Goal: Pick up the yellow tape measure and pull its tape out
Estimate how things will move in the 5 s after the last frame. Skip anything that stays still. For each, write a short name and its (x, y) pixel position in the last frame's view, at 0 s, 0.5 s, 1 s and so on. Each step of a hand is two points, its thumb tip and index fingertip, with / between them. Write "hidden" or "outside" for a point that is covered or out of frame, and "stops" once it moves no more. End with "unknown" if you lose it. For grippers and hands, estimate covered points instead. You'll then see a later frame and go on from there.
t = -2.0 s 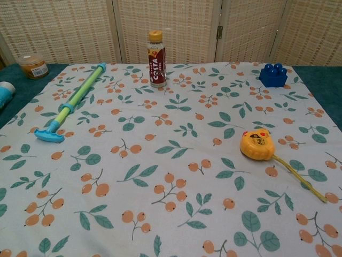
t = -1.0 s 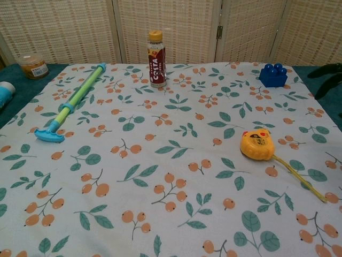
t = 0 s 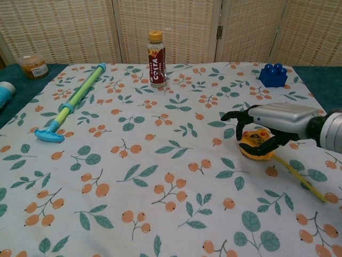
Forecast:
yellow tape measure: (257, 145) (276, 152) (273, 152) (267, 158) (269, 161) (269, 161) (267, 158) (262, 153) (255, 134) (254, 122) (256, 119)
right robot hand: (239, 145)/(239, 140) (265, 156)/(260, 148) (289, 144)/(281, 134) (266, 154)/(256, 143) (282, 150)/(259, 113) (290, 167)/(271, 122) (279, 174)/(261, 131) (269, 171)/(254, 128) (257, 136)/(248, 95) (262, 115)/(259, 78) (262, 121)/(263, 94)

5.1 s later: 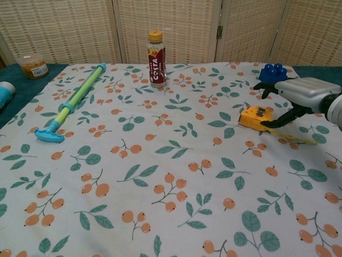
yellow tape measure: (256, 118) (256, 118) (256, 132) (256, 135) (257, 136) (257, 136) (256, 136) (256, 136) (258, 136) (260, 135) (244, 122)
right robot hand: (261, 123)/(263, 98) (258, 127)/(261, 108) (263, 139)/(261, 114) (258, 144)/(254, 115) (246, 153)/(241, 124) (259, 145)/(255, 118) (252, 145)/(246, 120) (253, 146)/(246, 122) (259, 147)/(246, 122) (264, 146)/(246, 123) (247, 135)/(231, 108)

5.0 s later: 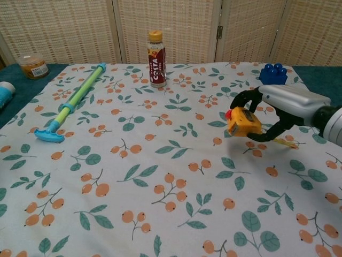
yellow tape measure: (244, 122) (192, 97) (159, 86) (145, 86) (144, 90) (145, 93) (145, 94) (146, 96) (150, 91) (157, 87) (183, 89)
left robot hand: outside (49, 75)/(64, 11) (109, 78)/(126, 14) (143, 87)/(161, 26) (147, 91)/(163, 32) (144, 91)/(157, 34) (138, 87)/(151, 41) (129, 79)/(142, 48) (111, 63)/(126, 61) (100, 55)/(110, 60) (71, 39)/(81, 45)
right robot hand: (247, 135)/(231, 108) (194, 110)/(184, 81) (159, 99)/(154, 68) (144, 99)/(141, 67) (144, 103)/(140, 71) (145, 106)/(142, 75) (146, 107)/(143, 76) (148, 109)/(145, 79) (152, 104)/(149, 74) (160, 99)/(156, 69) (187, 101)/(180, 72)

